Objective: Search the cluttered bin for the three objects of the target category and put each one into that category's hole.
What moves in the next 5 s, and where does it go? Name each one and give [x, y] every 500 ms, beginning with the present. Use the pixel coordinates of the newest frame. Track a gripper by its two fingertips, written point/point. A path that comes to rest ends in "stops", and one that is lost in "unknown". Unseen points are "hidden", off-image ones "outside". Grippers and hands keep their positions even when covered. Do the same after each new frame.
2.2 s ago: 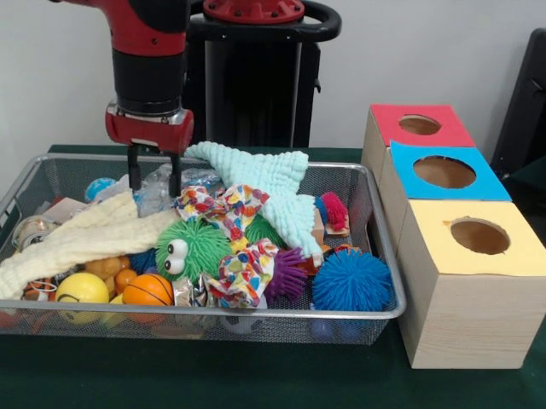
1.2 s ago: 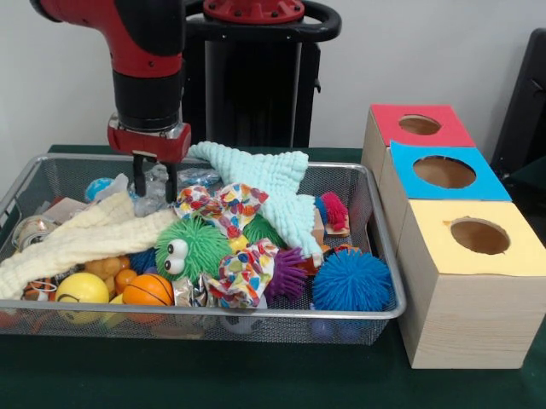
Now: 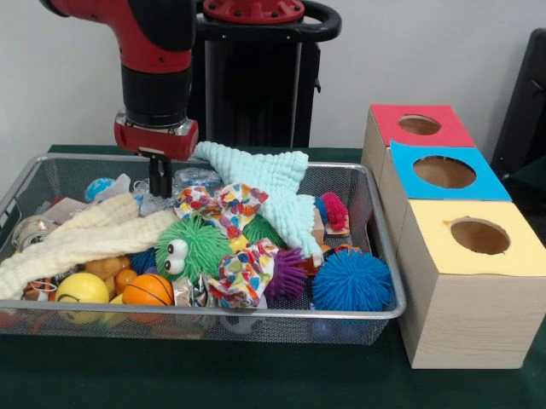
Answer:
crumpled polka-dot paper: [113, 207] [113, 207] [113, 207] [113, 207] [113, 209] [125, 219] [130, 220] [130, 220] [129, 219] [128, 219] [125, 218]
gripper: [158, 194]/[158, 194] [166, 191]/[137, 186] [122, 203]/[95, 199] [107, 211]/[84, 210] [115, 214]/[93, 215] [151, 226]/[129, 231] [163, 228]/[140, 235] [163, 228]/[140, 235] [163, 228]/[139, 235] [160, 226]/[136, 234] [157, 226]/[133, 234]

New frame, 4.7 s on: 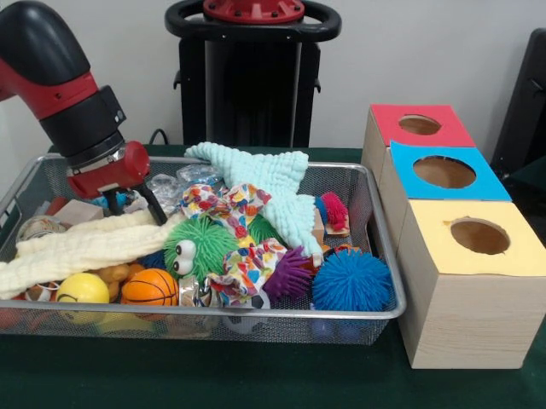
cream knitted cloth: [87, 250] [86, 247] [85, 245] [85, 243] [85, 243] [87, 242] [91, 243] [93, 244] [94, 244] [97, 244] [114, 242]
mint knitted cloth: [266, 186] [266, 186] [266, 186] [266, 186] [266, 186] [266, 186] [268, 186] [275, 187] stops
crumpled polka-dot paper: [227, 209] [225, 208] [225, 208] [224, 208] [224, 208] [224, 208] [226, 208] [231, 208] [232, 208] [233, 209] [253, 216]
crumpled polka-dot paper: [247, 272] [247, 272] [247, 273] [247, 273] [247, 273] [247, 273] [247, 273] [247, 273] [247, 273] [249, 273] [261, 280]
crumpled polka-dot paper: [128, 219] [123, 217] [119, 214] [118, 213] [118, 213] [121, 213] [130, 213] [139, 213] [143, 213] [148, 217] hidden
crushed clear plastic bottle: [164, 193] [161, 193] [159, 190] [159, 189] [159, 188] [162, 185] [168, 183] [171, 189] [173, 191] hidden [152, 199]
clear bottle with blue label: [200, 178] [200, 178] [200, 178] [200, 178] [200, 178] [202, 177] [205, 172] [209, 164] [211, 161] [209, 165] hidden
gripper: [160, 226]/[136, 234] [155, 225]/[131, 233] [144, 221]/[121, 228] [134, 209]/[113, 217] [137, 208]/[115, 215] [146, 206]/[124, 214] [165, 212]/[143, 220] [197, 212]/[173, 222] [200, 213]/[177, 223] [191, 220]/[191, 220] [220, 234]/[220, 234]

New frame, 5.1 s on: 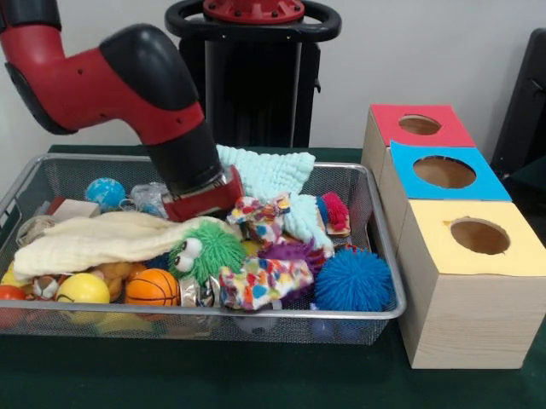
cream knitted cloth: [118, 241] [135, 245] [135, 247] [132, 247] [119, 251] [110, 268] [122, 286] stops
green googly-eyed puffer ball: [207, 254] [203, 274] [202, 280] [201, 278] [190, 274] [185, 273] [182, 269] stops
crumpled polka-dot paper: [258, 217] [288, 228] [290, 231] [287, 230] [270, 228] [253, 234] stops
crumpled polka-dot paper: [264, 282] [286, 299] [286, 297] [280, 294] [267, 289] stops
crumpled polka-dot paper: hidden hidden hidden hidden hidden [92, 210] [64, 216] [66, 221] [82, 217] [79, 213] [84, 215]
crushed clear plastic bottle: [152, 199] [159, 199] stops
purple spiky ball: [294, 265] [315, 263] [317, 263] [313, 266] [304, 270] stops
small orange basketball: [153, 294] [126, 291] [125, 291] [124, 291] [124, 292] [125, 293] hidden hidden hidden hidden hidden
gripper: [234, 252]/[234, 252] [250, 280]/[250, 280] [244, 284]/[244, 284] [235, 276]/[235, 276] [197, 258]/[197, 258] [118, 209]/[118, 209] [82, 189]/[82, 189] [94, 212]/[94, 212] [123, 212]/[114, 210] [132, 204]/[101, 198] [109, 186]/[76, 178]

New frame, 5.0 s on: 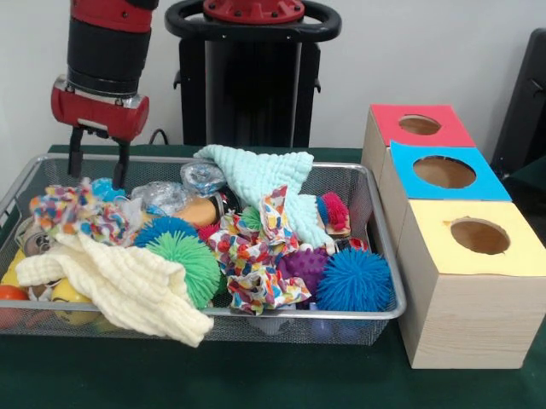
gripper: [110, 187]/[77, 179] [125, 179]/[93, 172] [177, 179]/[146, 174] [195, 176]/[166, 172] [206, 196]/[178, 192] [206, 203]/[178, 199] [205, 203]/[178, 198] [205, 203]/[177, 198] [201, 201]/[173, 196] [204, 195]/[174, 190] [209, 196]/[180, 190]

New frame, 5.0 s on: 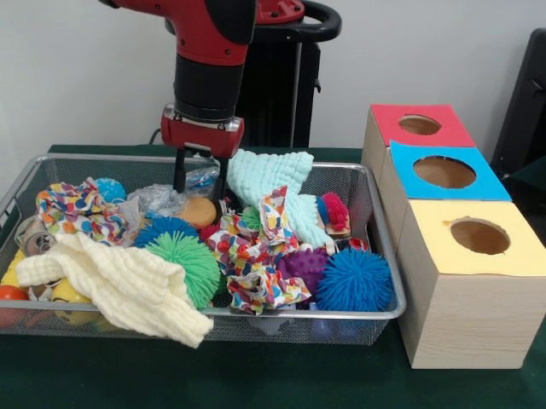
gripper: [210, 196]/[181, 191] [213, 195]/[185, 190] [217, 191]/[189, 186] [218, 179]/[190, 174] [207, 181]/[180, 172] [195, 214]/[166, 202] [169, 221]/[142, 206] [165, 213]/[139, 198] [180, 205]/[153, 189] [183, 192]/[157, 176] [194, 182]/[169, 167]

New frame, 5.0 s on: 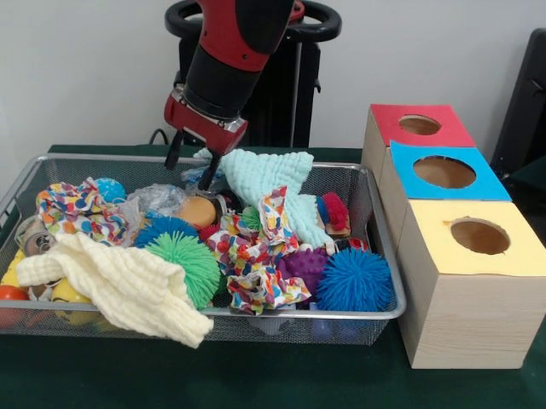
gripper: [193, 182]/[168, 168] [211, 183]/[187, 169] [226, 192]/[201, 178] [225, 200]/[201, 186] [229, 202]/[205, 188] [238, 189]/[214, 175] [237, 172]/[213, 157] [229, 166]/[205, 150] [230, 171]/[207, 155] [227, 174]/[205, 159] [221, 176]/[200, 160]

